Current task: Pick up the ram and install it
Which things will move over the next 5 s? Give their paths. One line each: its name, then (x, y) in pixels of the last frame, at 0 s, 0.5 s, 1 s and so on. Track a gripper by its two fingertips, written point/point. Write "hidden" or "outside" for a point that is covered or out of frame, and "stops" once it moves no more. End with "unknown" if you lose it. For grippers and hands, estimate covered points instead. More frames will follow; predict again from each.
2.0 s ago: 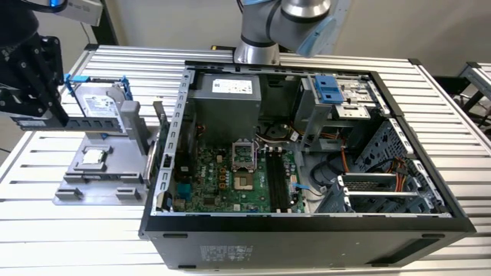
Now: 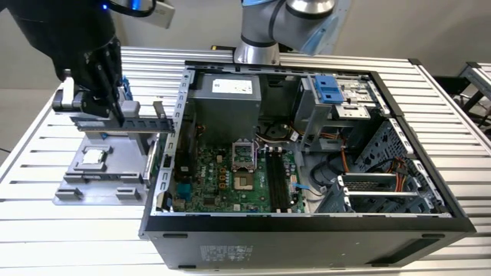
RAM stick: (123, 125) (139, 125) (155, 125) (171, 125) (187, 125) (203, 125) (218, 125) (233, 125) (249, 125) (264, 126) (277, 126)
gripper: (118, 122)/(118, 122) (133, 122)/(133, 122) (150, 123)/(150, 123) (166, 123)/(166, 123) (182, 123)/(182, 123) (198, 123)/(198, 123) (214, 124)/(214, 124) (230, 124)/(230, 124) (245, 124)/(245, 124) (258, 124)/(258, 124) (273, 125)/(273, 125)

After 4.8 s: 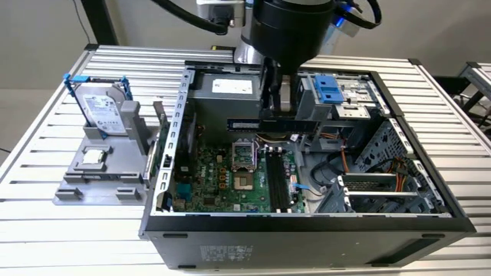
RAM stick: (273, 126) (283, 126) (293, 126) (302, 126) (312, 126) (315, 123) (314, 120) stops
gripper: (267, 124)/(267, 124) (282, 125)/(282, 125) (296, 125)/(296, 125) (307, 125)/(307, 125) (308, 125)/(308, 125) (307, 122)/(307, 122) (307, 120)/(307, 120) (306, 117)/(306, 117) stops

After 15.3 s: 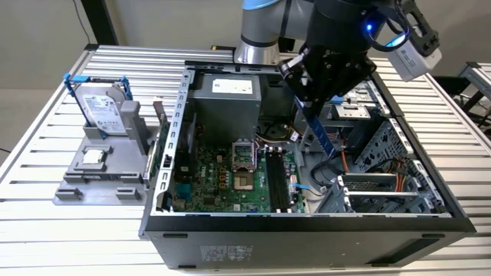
gripper: (310, 115)/(310, 115) (310, 115)/(310, 115) (310, 115)/(310, 115) (315, 115)/(315, 115) (319, 115)/(319, 115) (320, 114)/(320, 114) (320, 115)/(320, 115) (319, 117)/(319, 117) (318, 119)/(318, 119) stops

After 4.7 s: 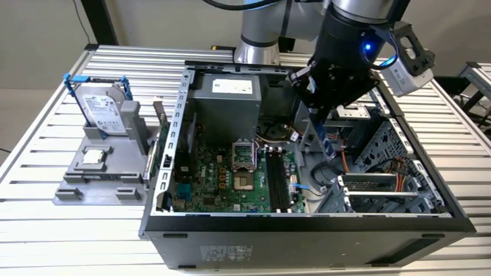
RAM stick: (321, 130) (320, 132) (318, 134) (316, 136) (314, 139) (312, 141) (310, 144) (308, 146) (305, 149) (303, 152) (301, 155)
gripper: (316, 121)/(316, 121) (316, 122)/(316, 122) (314, 124)/(314, 124) (313, 126)/(313, 126) (310, 127)/(310, 127) (309, 129)/(309, 129) (308, 132)/(308, 132) (305, 135)/(305, 135) (302, 138)/(302, 138) (300, 141)/(300, 141) (298, 144)/(298, 144)

